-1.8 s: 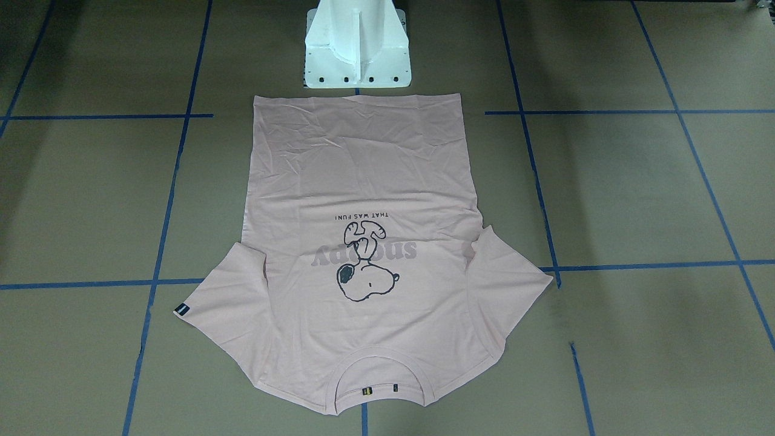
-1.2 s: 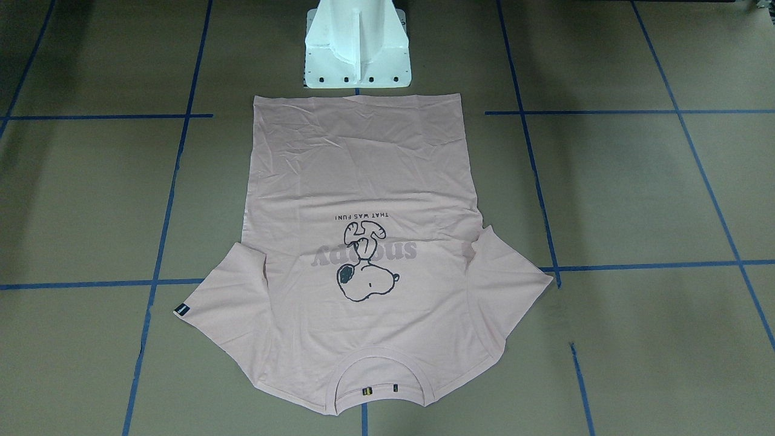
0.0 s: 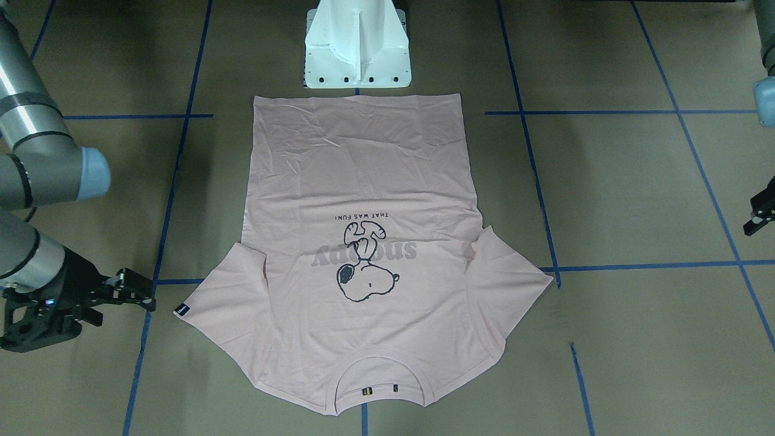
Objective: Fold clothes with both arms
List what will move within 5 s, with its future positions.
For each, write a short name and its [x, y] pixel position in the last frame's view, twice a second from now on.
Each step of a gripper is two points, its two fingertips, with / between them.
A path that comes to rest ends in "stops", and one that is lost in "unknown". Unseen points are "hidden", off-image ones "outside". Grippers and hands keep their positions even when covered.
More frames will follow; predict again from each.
robot's left gripper: outside/[750, 233] outside/[735, 242] outside/[734, 240] outside/[731, 236] outside/[728, 233] outside/[725, 231] outside/[725, 230] outside/[725, 232] outside/[724, 234] [701, 262]/[652, 257] [592, 266]/[550, 273]
robot's right gripper: [148, 309]/[98, 323] [204, 306]/[158, 318] [208, 305]/[163, 316] [204, 310]/[167, 319] [193, 316]/[187, 317] [214, 307]/[214, 308] [290, 286]/[289, 287] [329, 315]/[327, 315] [349, 310]/[320, 318] [342, 273]/[294, 279] [270, 234]/[221, 235]

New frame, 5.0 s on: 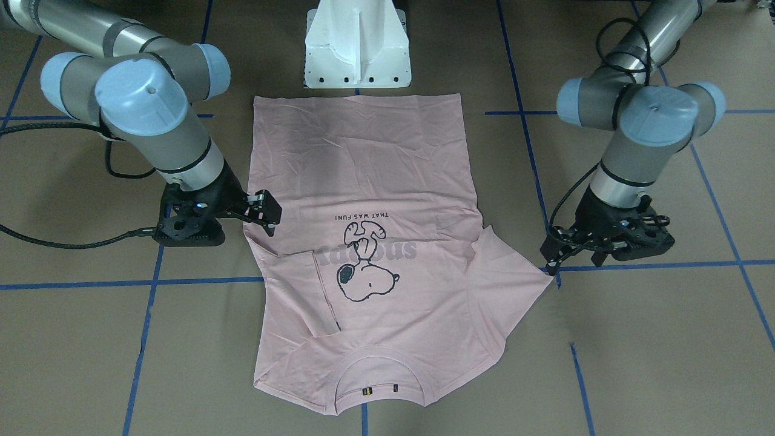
robot's left gripper: [595, 266]/[552, 273] [571, 276]/[532, 284] [563, 276]/[526, 283] [555, 276]/[523, 281] [530, 283]/[529, 283] [500, 283]/[500, 283] [427, 293]/[426, 293] [424, 290]/[401, 296] [464, 234]/[423, 239] [503, 177]/[465, 179] [506, 152]/[468, 151]
robot's right gripper: [273, 234]/[224, 236] [255, 231]/[206, 232] [254, 232]/[205, 232] [254, 232]/[205, 232] [255, 232]/[206, 232] [253, 232]/[205, 232] [247, 233]/[199, 232] [244, 235]/[197, 235] [252, 219]/[206, 219] [285, 142]/[246, 141] [288, 113]/[252, 111]

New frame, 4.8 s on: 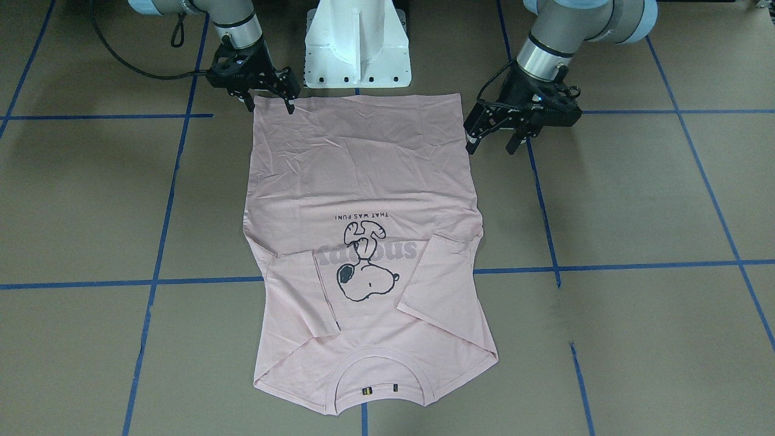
pink Snoopy T-shirt: [366, 249] [366, 249] [366, 249] [366, 249] [366, 249] [366, 249] [366, 249] [366, 249] [366, 249] [366, 249] [365, 232]
robot's left gripper: [507, 155]/[470, 154] [502, 148]/[464, 146] [499, 146]/[462, 144] [500, 146]/[463, 144] [493, 138]/[457, 138] [481, 114]/[448, 120] [473, 96]/[444, 106] [473, 99]/[446, 108] [461, 102]/[451, 106] [452, 100]/[452, 100] [457, 73]/[456, 73]
robot's right gripper: [292, 115]/[255, 114] [284, 113]/[249, 110] [282, 110]/[248, 106] [274, 109]/[259, 107] [268, 105]/[268, 105] [272, 101]/[271, 100] [273, 99]/[272, 98] [273, 99]/[272, 99] [274, 98]/[273, 98] [272, 99]/[271, 99] [261, 82]/[260, 82]

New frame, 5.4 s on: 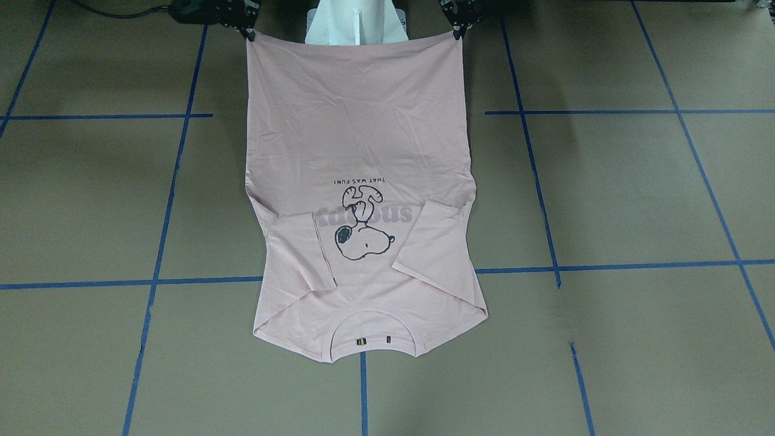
pink Snoopy T-shirt: [363, 196] [361, 199] [360, 202] [361, 220] [363, 238] stops
robot's left gripper: [458, 40]/[457, 41] [456, 28]/[456, 28] [461, 71]/[460, 71] [479, 128]/[478, 128] [493, 185]/[492, 185] [501, 239]/[501, 239] [504, 252]/[503, 252] [495, 252]/[494, 252] [502, 250]/[483, 253] [513, 243]/[471, 249] [509, 236]/[467, 241]
robot's right gripper: [253, 42]/[253, 42] [247, 26]/[246, 26] [253, 89]/[252, 90] [248, 168]/[247, 168] [246, 236]/[245, 236] [242, 287]/[241, 287] [243, 296]/[242, 296] [250, 294]/[248, 294] [258, 290]/[244, 290] [271, 267]/[229, 271] [256, 209]/[217, 211]

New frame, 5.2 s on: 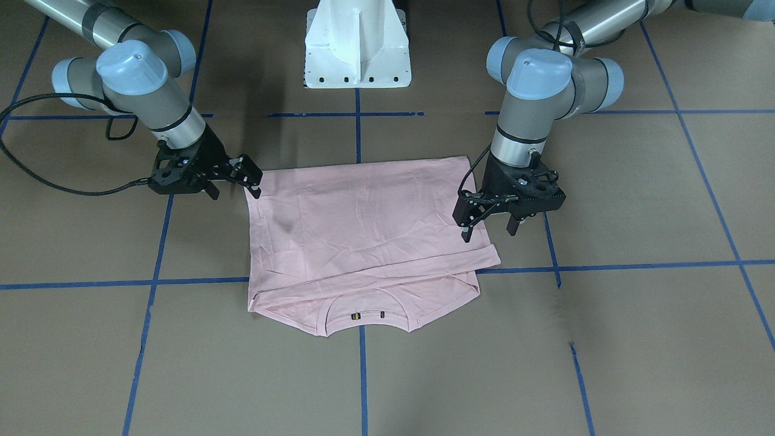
pink Snoopy T-shirt: [363, 241] [363, 241] [363, 241] [363, 241] [363, 241] [363, 241] [363, 241] [363, 241] [363, 241] [342, 220] [321, 200]
robot's left gripper: [508, 235]/[466, 241] [508, 234]/[466, 239] [508, 230]/[466, 236] [508, 229]/[466, 234] [506, 228]/[464, 233] [505, 227]/[463, 232] [504, 226]/[462, 231] [504, 224]/[461, 229] [505, 224]/[462, 229] [504, 222]/[461, 227] [499, 216]/[457, 220]
robot's right gripper: [259, 197]/[221, 198] [270, 188]/[235, 190] [271, 187]/[239, 188] [255, 187]/[254, 187] [253, 181]/[252, 181] [266, 176]/[248, 177] [273, 172]/[235, 173] [271, 174]/[241, 175] [258, 175]/[257, 175] [250, 169]/[249, 169] [220, 132]/[220, 132]

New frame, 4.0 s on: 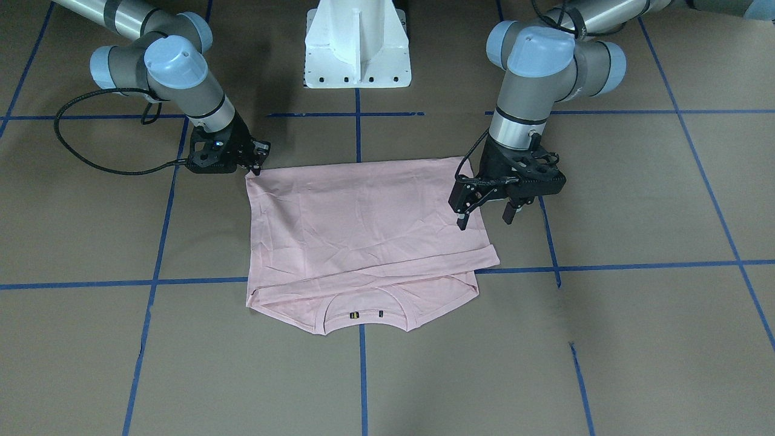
pink Snoopy T-shirt: [363, 241] [342, 220] [321, 200] [300, 179] [298, 176] [298, 176] [298, 176] [298, 176] [298, 176] [303, 178] [311, 182]
robot's left gripper: [505, 224]/[462, 229] [504, 222]/[461, 226] [499, 216]/[456, 220] [494, 207]/[451, 212] [483, 190]/[441, 195] [445, 146]/[410, 157] [430, 128]/[400, 143] [431, 132]/[402, 148] [426, 130]/[399, 145] [420, 136]/[407, 144] [413, 138]/[412, 139]
robot's right gripper: [258, 175]/[257, 175] [250, 169]/[249, 169] [220, 131]/[220, 131] [227, 84]/[226, 84] [238, 77]/[223, 77] [240, 98]/[205, 97] [236, 107]/[201, 106] stops

